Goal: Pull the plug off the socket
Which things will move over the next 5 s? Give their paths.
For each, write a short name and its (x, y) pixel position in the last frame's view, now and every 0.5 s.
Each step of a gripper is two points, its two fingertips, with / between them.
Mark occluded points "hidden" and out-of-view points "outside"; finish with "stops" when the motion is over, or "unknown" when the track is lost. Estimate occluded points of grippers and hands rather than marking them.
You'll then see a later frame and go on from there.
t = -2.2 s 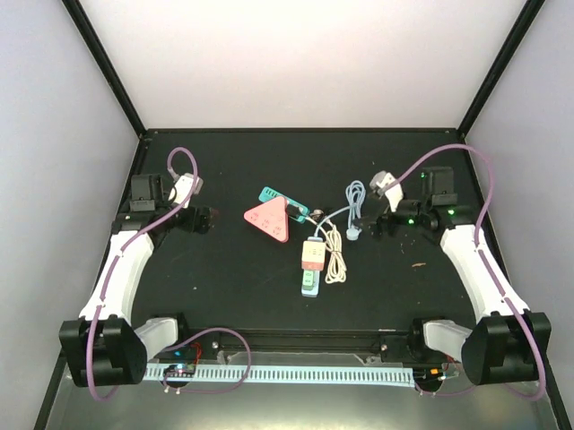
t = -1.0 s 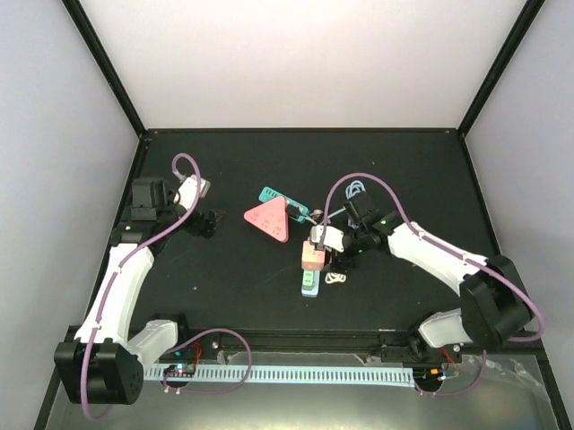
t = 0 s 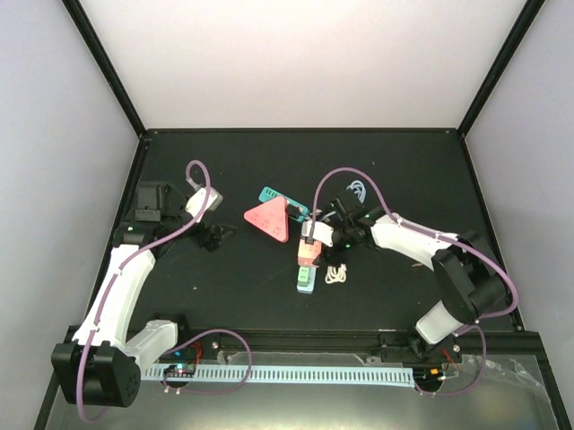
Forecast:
green plug: (304, 275) (290, 258) (279, 248) (279, 247) (279, 247) (279, 247) (278, 246) hidden hidden hidden hidden
pink cube adapter: (309, 252) (299, 237) (293, 229) (292, 228) (292, 228) (292, 228) (291, 227) (289, 224) (286, 222) (282, 219) (279, 219)
light blue power strip: (309, 263) (297, 248) (291, 241) (291, 241) (291, 241) (291, 241) (290, 240) (287, 238) (285, 236) (281, 234) (277, 234)
pink triangular socket: (270, 218) (273, 217) (274, 206) (274, 205) (274, 205) (274, 205) (274, 205) (272, 203) (268, 200) (265, 197) (264, 196)
teal power strip: (284, 204) (281, 203) (284, 196) (284, 195) (284, 195) (284, 195) (284, 195) (284, 193) (282, 190) stops
robot's left gripper: (215, 208)/(236, 231) (237, 214)/(253, 241) (252, 223)/(267, 249) (261, 229)/(275, 249) (264, 236)/(278, 254) (269, 243)/(281, 259) (274, 241)/(281, 251) (271, 239)/(278, 246) (267, 238)/(274, 244) (263, 236)/(270, 243) (264, 228)/(271, 235)
robot's right gripper: (315, 263)/(317, 243) (303, 247)/(310, 229) (294, 241)/(305, 225) (292, 240)/(304, 223) (288, 237)/(301, 220) (290, 241)/(302, 224) (290, 240)/(302, 225) (286, 237)/(299, 222) (283, 235)/(295, 220) (279, 233)/(292, 218) (276, 233)/(288, 218)

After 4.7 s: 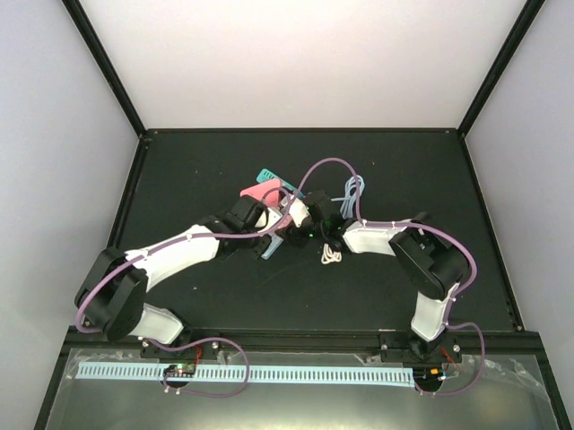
green plug: hidden (263, 229) (237, 213) (204, 187) (197, 177) (198, 179) (196, 181) (195, 184) stops
robot's left gripper: (262, 236)/(269, 242) (264, 226)/(271, 232) (232, 214)/(240, 220) (192, 183)/(200, 185) (190, 174)/(197, 173) (192, 176)/(197, 174) (186, 181)/(196, 177) (178, 183)/(192, 180) (197, 188)/(211, 193) (238, 230)/(242, 249) (254, 250)/(250, 269)

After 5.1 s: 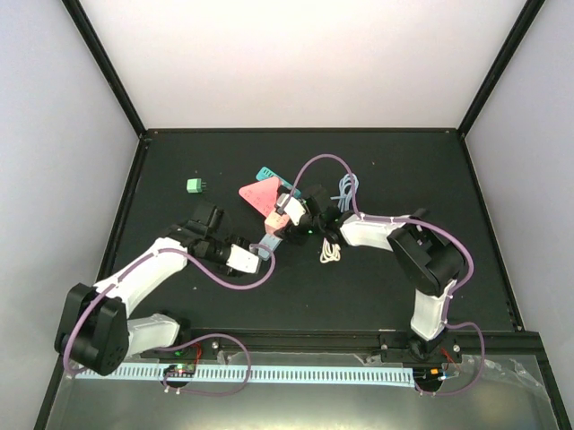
pink cube adapter: (277, 221) (281, 225) (281, 225) (282, 225) (286, 225) (288, 225) (290, 226) (293, 226) (296, 227) (291, 224) (296, 219)
light blue power strip: (276, 235) (280, 236) (280, 236) (281, 236) (285, 236) (287, 237) (289, 237) (291, 238) stops
robot's left gripper: (256, 253)/(251, 271) (267, 254)/(261, 270) (269, 247)/(264, 261) (268, 249)/(263, 261) (272, 249)/(266, 260) (275, 250)/(269, 260) (275, 251)/(269, 261) (278, 251)/(272, 262) (280, 252)/(273, 262) stops
robot's right gripper: (277, 235)/(287, 220) (280, 239)/(290, 223) (280, 239)/(290, 223) (280, 239)/(290, 223) (284, 240)/(295, 224) (287, 241)/(298, 225) stops

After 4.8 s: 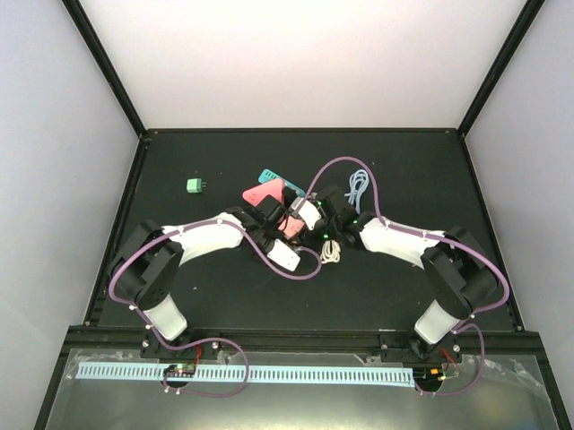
pink cube adapter: (292, 225) (303, 207) (305, 188) (299, 172) (289, 171) (283, 175) (277, 178) (248, 185) (208, 198) (186, 213) (182, 221)
robot's left gripper: (280, 249)/(274, 260) (284, 232)/(277, 261) (267, 190)/(279, 227) (263, 173)/(282, 209) (272, 163)/(291, 195) (276, 167)/(290, 190) (266, 170)/(280, 192) (240, 172)/(257, 190) (194, 193)/(213, 204) (171, 211)/(190, 218) (170, 218)/(188, 225)
robot's right gripper: (288, 243)/(300, 228) (295, 225)/(307, 212) (303, 197)/(314, 189) (300, 172)/(309, 170) (284, 181)/(291, 181) (282, 181)/(289, 181) (291, 174)/(303, 170) (300, 176)/(315, 167) (302, 195)/(316, 180) (304, 205)/(317, 191) (301, 233)/(310, 215)

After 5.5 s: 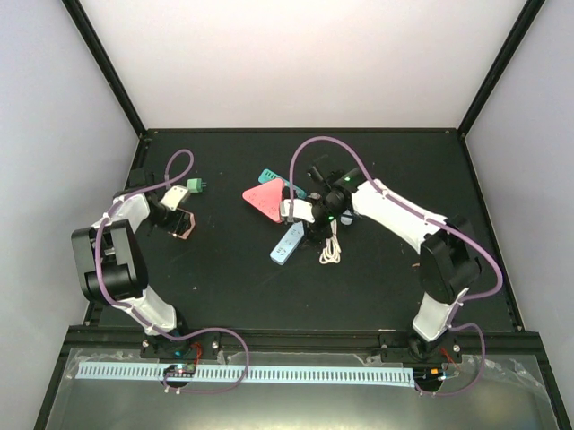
light blue power strip: (292, 238) (292, 238) (293, 238) (294, 239) (294, 239) (313, 240) (351, 245) (394, 251) (402, 252) stops
robot's left gripper: (170, 220)/(189, 227) (167, 217)/(194, 227) (165, 207)/(192, 218) (167, 206)/(194, 217) (170, 205)/(196, 217) (170, 204)/(197, 216) (174, 203)/(200, 217) (185, 202)/(210, 216) (187, 202)/(211, 217) (185, 201)/(210, 216) (181, 192)/(209, 208)
robot's right gripper: (299, 249)/(295, 222) (298, 258)/(285, 232) (296, 259)/(281, 234) (294, 260)/(278, 240) (294, 255)/(283, 244) (301, 247)/(289, 235) (351, 258)/(341, 245) (398, 262)/(389, 248) (405, 265)/(395, 249) (403, 262)/(389, 234) (367, 233)/(362, 205)

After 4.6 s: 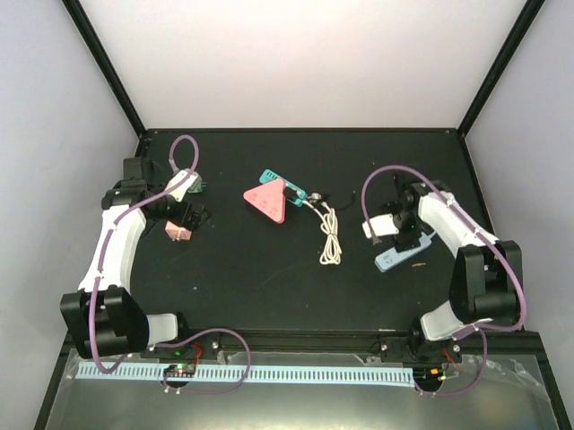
pink triangular socket: (269, 199) (269, 199) (269, 199) (269, 199) (269, 199) (268, 202) (267, 212) (266, 223) stops
teal power strip: (283, 187) (283, 187) (283, 187) (283, 187) (283, 187) (285, 194) (289, 210) (287, 217) (287, 217) hidden (282, 214)
robot's left gripper: (184, 200)/(210, 215) (181, 191)/(209, 207) (183, 193)/(210, 209) (184, 195)/(211, 211) (183, 194)/(211, 211) (184, 194)/(212, 211) (188, 194)/(215, 213) (207, 201)/(229, 224) (229, 201)/(246, 228) (216, 188)/(240, 213) (210, 182)/(236, 208)
robot's right gripper: (397, 249)/(386, 220) (354, 231)/(352, 204) (322, 224)/(327, 205) (316, 231)/(321, 215) (317, 223)/(324, 209) (312, 235)/(315, 229) (311, 257)/(312, 251) (313, 260)/(314, 247) (294, 241)/(301, 221) (281, 239)/(291, 220) (282, 229)/(288, 218)

